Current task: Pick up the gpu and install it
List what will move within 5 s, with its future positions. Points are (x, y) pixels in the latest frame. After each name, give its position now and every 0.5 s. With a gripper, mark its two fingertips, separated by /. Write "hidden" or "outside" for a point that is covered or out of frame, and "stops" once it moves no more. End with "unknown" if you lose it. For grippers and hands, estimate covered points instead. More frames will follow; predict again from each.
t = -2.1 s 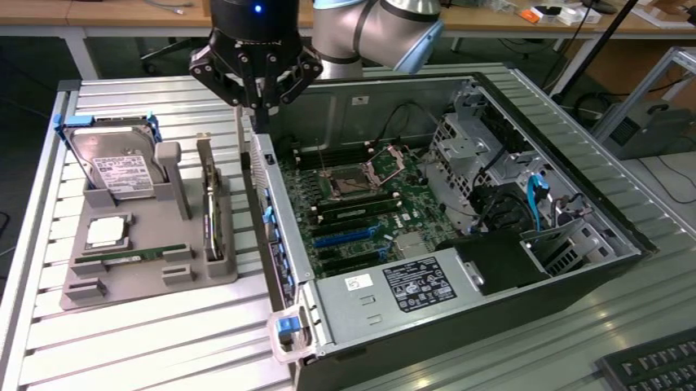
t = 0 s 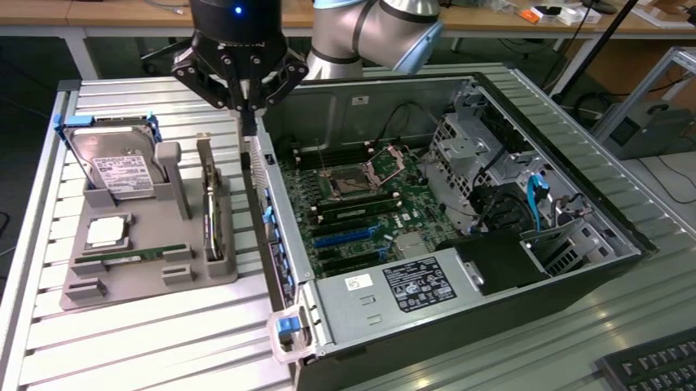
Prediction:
black two-finger gripper: (246, 135)/(253, 134) (243, 135)/(251, 134) (240, 135)/(248, 134) (238, 136)/(245, 135) (235, 136)/(242, 136) (232, 137)/(239, 136) (222, 138)/(229, 137) (211, 139)/(219, 138) (204, 139)/(225, 138) (194, 139)/(235, 137) (194, 141)/(235, 139)

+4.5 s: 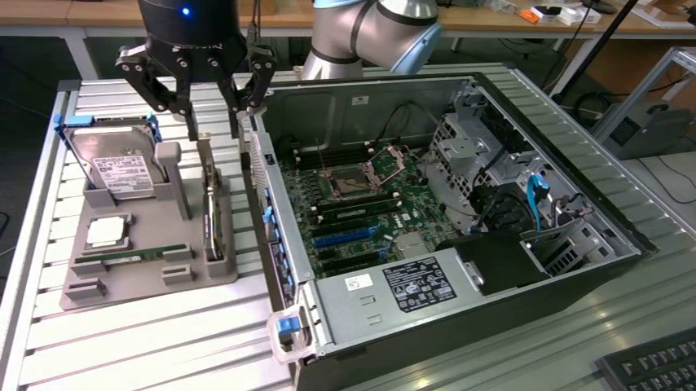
black two-finger gripper: (194, 139)/(235, 137) (194, 141)/(235, 139) (194, 144)/(235, 141) (194, 146)/(235, 143) (195, 148)/(235, 145) (194, 150)/(235, 147) (194, 152)/(234, 149) stops

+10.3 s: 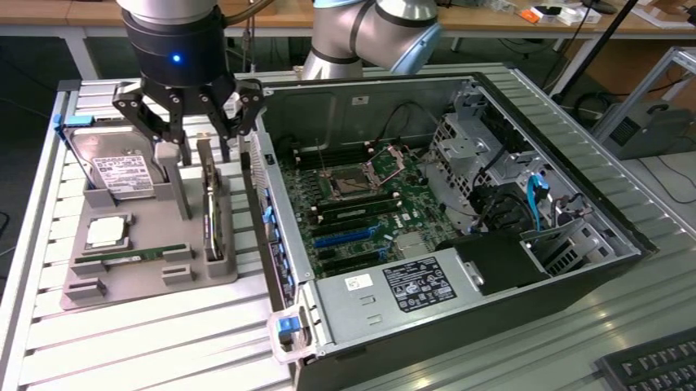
black two-finger gripper: (186, 164)/(226, 161) (185, 165)/(225, 161) (183, 165)/(223, 162) (182, 166)/(222, 163) (181, 166)/(220, 163) (179, 167)/(219, 163) (177, 167)/(217, 164) stops

